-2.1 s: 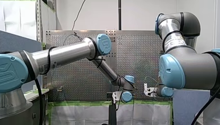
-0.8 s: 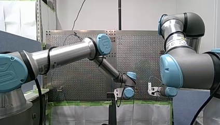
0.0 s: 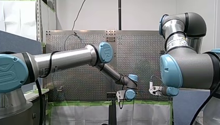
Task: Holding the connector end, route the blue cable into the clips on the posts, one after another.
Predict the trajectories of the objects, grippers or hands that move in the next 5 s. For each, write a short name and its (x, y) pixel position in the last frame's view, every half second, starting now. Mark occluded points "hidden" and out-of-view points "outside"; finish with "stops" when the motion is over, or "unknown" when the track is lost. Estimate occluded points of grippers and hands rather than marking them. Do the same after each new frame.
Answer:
robot's left gripper: (132, 93) (132, 93) (132, 92) (131, 92) (133, 93) (133, 95) (135, 93) (136, 91) (134, 91) (132, 94) (131, 93)
robot's right gripper: (155, 92) (155, 92) (155, 91) (154, 90) (155, 93) (158, 95) (156, 95) (157, 90) (155, 87) stops

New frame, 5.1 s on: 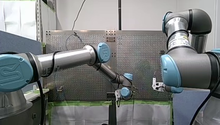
robot's left gripper: (131, 93) (131, 92) (132, 92) (131, 90) (130, 88) (129, 87) (127, 86) (128, 86) (130, 83) (129, 87) (130, 85)

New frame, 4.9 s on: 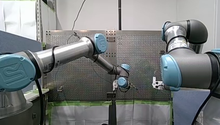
robot's left gripper: (129, 86) (127, 91) (131, 92) (135, 91) (136, 91) (136, 90) (137, 90) (137, 90) (136, 90) (135, 80) (127, 74)

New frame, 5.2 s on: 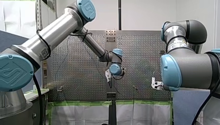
robot's left gripper: (123, 72) (120, 70) (115, 67) (111, 63) (107, 60) (101, 59) (99, 64) (102, 69) stops
robot's right gripper: (154, 86) (154, 86) (155, 87) (155, 87) (156, 81) (156, 72) (150, 70) (148, 66) (148, 63) stops

